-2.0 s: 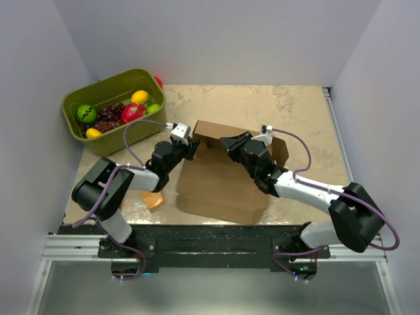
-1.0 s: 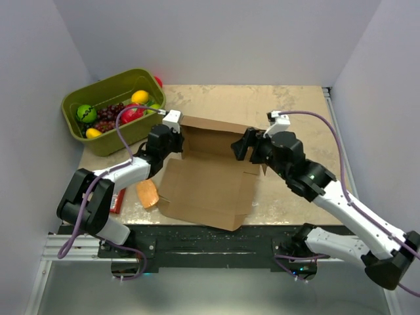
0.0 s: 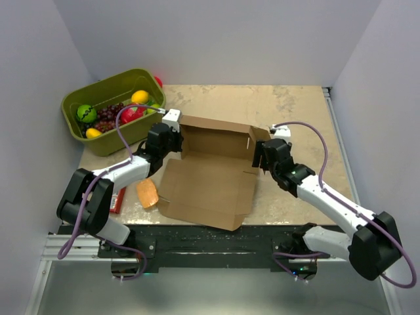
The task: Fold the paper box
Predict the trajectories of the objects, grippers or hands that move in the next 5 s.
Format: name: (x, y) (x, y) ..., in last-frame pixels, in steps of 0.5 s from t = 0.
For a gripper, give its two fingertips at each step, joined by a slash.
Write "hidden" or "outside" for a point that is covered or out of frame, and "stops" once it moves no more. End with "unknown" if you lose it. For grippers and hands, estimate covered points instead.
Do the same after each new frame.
orange sponge: (148, 194) (144, 194) (139, 194) stops
robot's left gripper: (181, 137)/(182, 137) (179, 136)/(180, 136) (174, 136)/(175, 136) (172, 136)/(173, 136) (169, 138)/(182, 140) (162, 141)/(181, 144) (162, 117)/(179, 120) (164, 120)/(177, 121) (169, 124)/(176, 125) stops
robot's right gripper: (256, 156)/(274, 157) (263, 156)/(263, 156) (262, 156)/(262, 156) (261, 156)/(261, 156) (254, 156)/(272, 157) (254, 140)/(274, 141) (234, 142)/(251, 143) (234, 138)/(250, 141) (234, 133)/(247, 138) (230, 133)/(241, 139) (230, 132)/(236, 139)

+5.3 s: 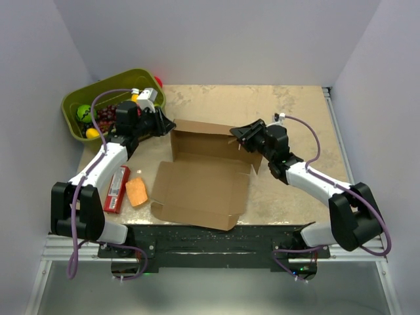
brown cardboard box: (206, 173) (211, 167) (213, 165) (213, 165) (214, 165) (215, 164) (218, 162) stops
robot's left gripper: (172, 124)/(175, 124) (174, 126)/(176, 126) (175, 126)/(177, 127) (176, 127)/(178, 127) (177, 126)/(178, 126) (177, 126)/(178, 126) (177, 126)/(178, 126) (177, 126)/(178, 126) (176, 125)/(177, 125) (176, 125)/(177, 125) (163, 121)/(177, 124)
robot's right gripper: (232, 130)/(235, 134) (235, 125)/(235, 125) (238, 121)/(247, 131) (233, 151)/(246, 152) (236, 159)/(252, 160) (243, 156)/(256, 159) (246, 149)/(259, 153) (240, 141)/(253, 145) (238, 140)/(250, 142) (234, 143)/(248, 143) (249, 143)/(266, 144)

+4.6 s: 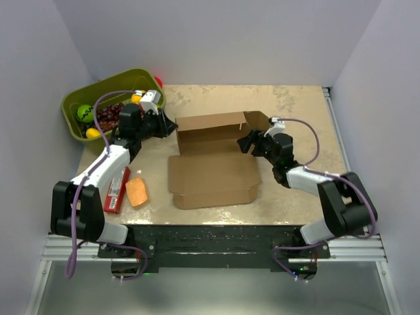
brown cardboard box: (215, 159) (219, 159) (219, 159) (219, 159) (214, 152) (209, 144) (205, 139) stops
robot's left gripper: (174, 125)/(177, 125) (155, 114)/(171, 118) (179, 123)/(197, 133) (193, 123)/(209, 136) (203, 114)/(215, 132) (209, 109)/(219, 128) (214, 103)/(219, 123) (214, 100)/(217, 120) (219, 98)/(221, 109) (221, 102)/(221, 102) (222, 100)/(222, 100)
robot's right gripper: (238, 140)/(252, 141) (253, 145)/(272, 146) (261, 131)/(281, 133) (261, 124)/(270, 123) (261, 125)/(262, 125) (262, 125)/(262, 125) (259, 127)/(259, 127) (258, 127)/(258, 127) (258, 128)/(258, 127) (257, 128)/(259, 127) (255, 128)/(273, 123)

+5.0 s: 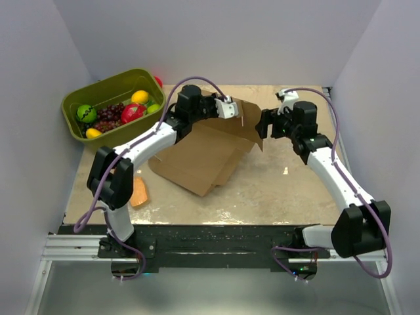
brown cardboard box: (205, 141) (207, 145) (209, 149) (210, 152) (208, 153) (205, 155) (201, 156) (199, 157) (197, 157) stops
robot's left gripper: (223, 99)/(223, 99) (228, 105)/(228, 105) (216, 109)/(216, 109) (215, 110)/(215, 110) (214, 112)/(214, 112) (212, 116)/(212, 116) (211, 116)/(211, 116) (209, 117)/(209, 117) (210, 117)/(210, 117) stops
robot's right gripper: (256, 127)/(275, 122) (255, 124)/(274, 119) (223, 150)/(241, 143) (235, 146)/(254, 141) (238, 144)/(257, 143) (242, 144)/(261, 146) (244, 144)/(262, 149) (228, 152)/(244, 151) (231, 149)/(244, 150) (232, 143)/(244, 145) (227, 140)/(237, 143)

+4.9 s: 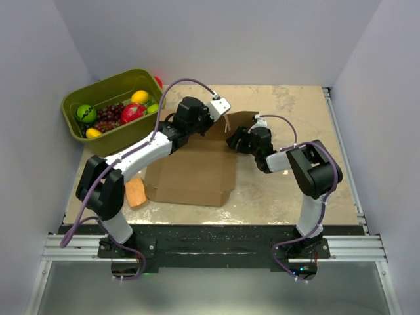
robot's left gripper: (212, 120)/(212, 120) (212, 119)/(212, 119) (212, 119)/(212, 119) (212, 119)/(212, 119) (211, 120)/(211, 120) (208, 119)/(215, 133) (198, 121)/(205, 138) (205, 118)/(214, 136) (227, 168)/(231, 173) (231, 178)/(232, 179) (233, 179)/(233, 179)
robot's right gripper: (226, 140)/(237, 142) (227, 140)/(236, 143) (215, 143)/(224, 146) (209, 147)/(219, 149) (222, 156)/(237, 157) (235, 139)/(253, 141) (244, 132)/(263, 133) (240, 130)/(258, 130) (242, 130)/(254, 129) (243, 131)/(251, 130) (246, 134)/(247, 134)

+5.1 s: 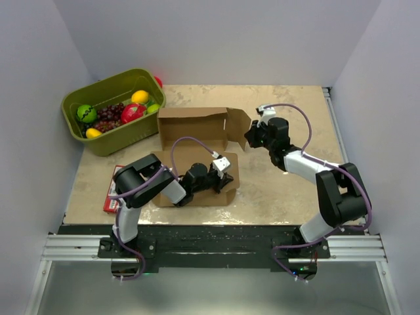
robot's left gripper: (233, 178)/(233, 178) (234, 179)/(234, 179) (235, 178)/(235, 179) (227, 175)/(233, 185) (224, 137)/(231, 146) (226, 105)/(232, 109) (228, 113)/(233, 117) (218, 107)/(230, 121) (201, 118)/(209, 138) (192, 124)/(196, 132) (193, 125)/(195, 128)
robot's right gripper: (245, 134)/(246, 134) (240, 142)/(240, 142) (238, 151)/(239, 151) (240, 150)/(240, 150) (239, 150)/(240, 150) (239, 150)/(240, 150) (239, 150)/(239, 150) (239, 149)/(239, 149) (237, 149)/(237, 149) (237, 148)/(237, 148) (229, 151)/(231, 150)

